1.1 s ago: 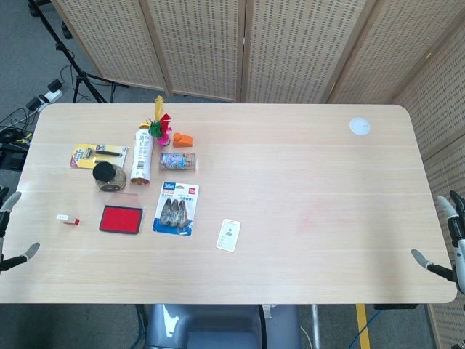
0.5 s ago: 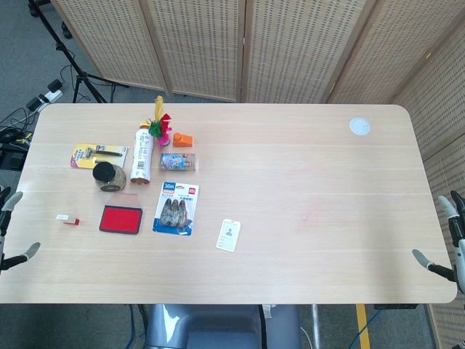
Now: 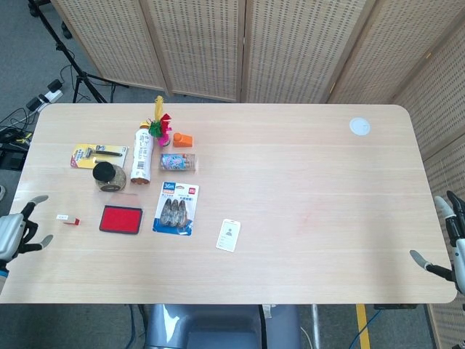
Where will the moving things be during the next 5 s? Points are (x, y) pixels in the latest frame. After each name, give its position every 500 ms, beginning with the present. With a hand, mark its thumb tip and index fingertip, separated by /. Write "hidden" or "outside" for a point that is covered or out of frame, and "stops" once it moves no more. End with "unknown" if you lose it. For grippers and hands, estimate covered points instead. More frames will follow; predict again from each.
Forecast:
small white stamp with red base: (68, 220) (68, 220) (68, 220) (68, 220) (68, 220) (68, 220) (69, 220) (70, 219) (77, 217) (100, 215) (107, 218)
left robot hand: (52, 236)/(48, 197) (59, 231)/(59, 207) (62, 227)/(64, 211) (57, 223)/(58, 210) (61, 222)/(63, 210) (63, 221)/(64, 212) (63, 221)/(65, 214) (64, 221)/(65, 214) (70, 220)/(72, 213) (93, 217)/(95, 210) (101, 219)/(103, 212)
right robot hand: (411, 252)/(436, 198) (410, 251)/(434, 197) (410, 251)/(435, 197) (412, 251)/(438, 197) (411, 250)/(438, 196) (412, 250)/(439, 196) (413, 250)/(440, 196) (413, 251)/(440, 196) (413, 251)/(441, 196) (416, 250)/(446, 195) (418, 249)/(448, 194)

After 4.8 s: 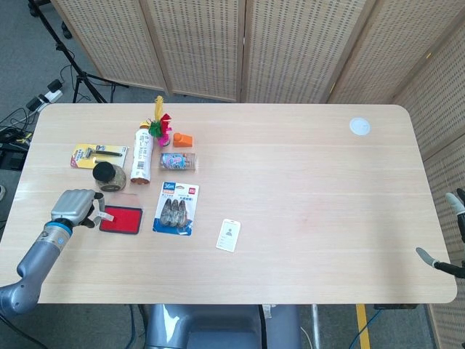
small white stamp with red base: (106, 217) (109, 219) (110, 219) (111, 220) (111, 220) (111, 221) (108, 218) (85, 215) (73, 217) (79, 219) (80, 219)
left robot hand: (100, 218)/(102, 211) (103, 220)/(105, 213) (104, 220)/(107, 214) (106, 221)/(107, 214) (107, 222)/(109, 214) (108, 223)/(109, 215) (103, 220)/(105, 212) (80, 217)/(82, 210) (68, 218)/(70, 212) (74, 220)/(76, 213) (75, 221)/(78, 214)

